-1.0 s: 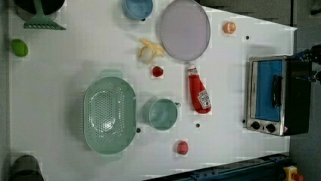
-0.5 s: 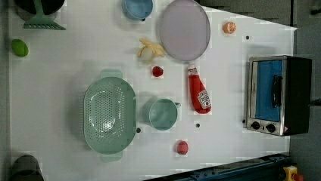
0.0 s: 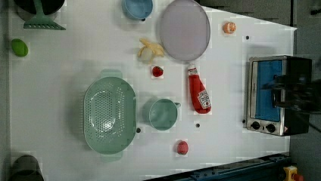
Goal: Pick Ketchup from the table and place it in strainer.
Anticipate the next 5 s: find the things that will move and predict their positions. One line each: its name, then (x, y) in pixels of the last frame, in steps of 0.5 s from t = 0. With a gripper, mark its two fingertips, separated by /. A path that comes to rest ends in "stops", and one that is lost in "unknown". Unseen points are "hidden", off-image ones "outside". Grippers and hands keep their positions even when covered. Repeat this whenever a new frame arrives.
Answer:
red ketchup bottle: (199, 91) (199, 91) (199, 91) (199, 91) (199, 92) (225, 83) (251, 74) (219, 81) (138, 112) (128, 113) (117, 114)
black robot gripper: (262, 87)/(276, 104) (217, 97)/(233, 104) (206, 94)/(221, 94) (196, 97)/(210, 96) (189, 101)/(200, 99) (212, 94)/(223, 94) (235, 86)/(245, 88) (200, 92)/(212, 94) (123, 127)/(137, 127) (128, 120)/(142, 121) (134, 112)/(147, 114)

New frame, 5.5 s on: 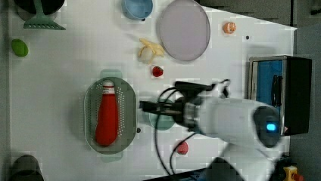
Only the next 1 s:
black robot gripper: (140, 104)/(153, 107) (210, 82)/(229, 96) (277, 73)/(288, 95)

